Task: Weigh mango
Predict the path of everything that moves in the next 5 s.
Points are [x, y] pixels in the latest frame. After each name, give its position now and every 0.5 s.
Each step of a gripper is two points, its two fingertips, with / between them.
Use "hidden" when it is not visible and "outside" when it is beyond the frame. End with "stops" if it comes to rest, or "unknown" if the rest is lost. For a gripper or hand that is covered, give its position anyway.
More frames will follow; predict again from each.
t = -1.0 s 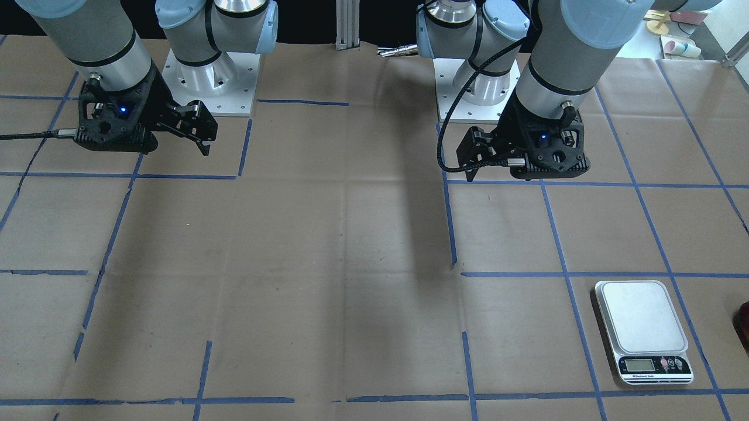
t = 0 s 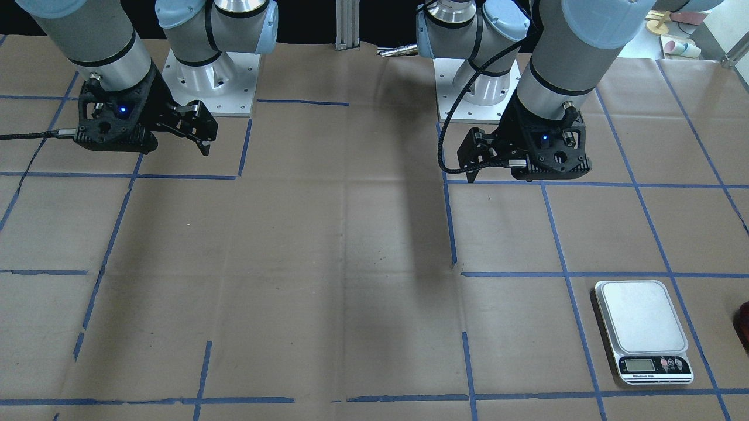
robot's left gripper: [523, 178]/[471, 179] [531, 180]/[479, 181] [602, 198]/[552, 198] [687, 230]/[640, 228] outside/[728, 269] outside outside outside outside/[739, 331] outside/[733, 330] outside/[734, 324]

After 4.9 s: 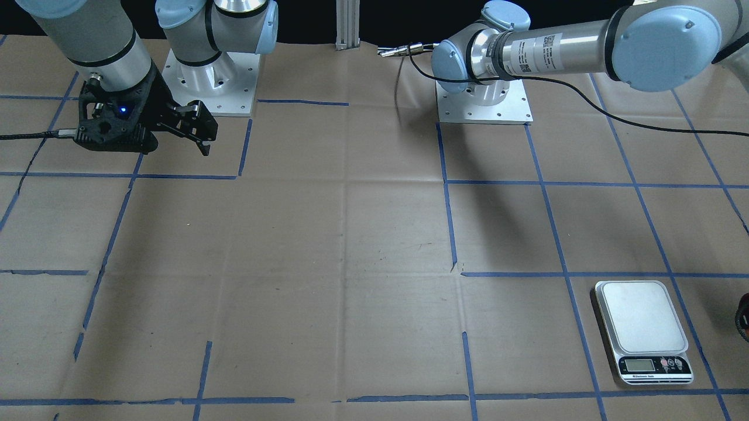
red-yellow mango: [748, 320] [714, 316] [665, 318] [654, 318] stops
robot's left gripper: outside/[736, 325] [701, 316]/[673, 311] [664, 324]/[636, 318] [656, 323]/[628, 318] [656, 323]/[628, 318] [691, 313]/[645, 306] [671, 252]/[619, 252] [543, 209]/[489, 210] [523, 207]/[469, 206] [525, 206]/[471, 203] [524, 200]/[470, 197]

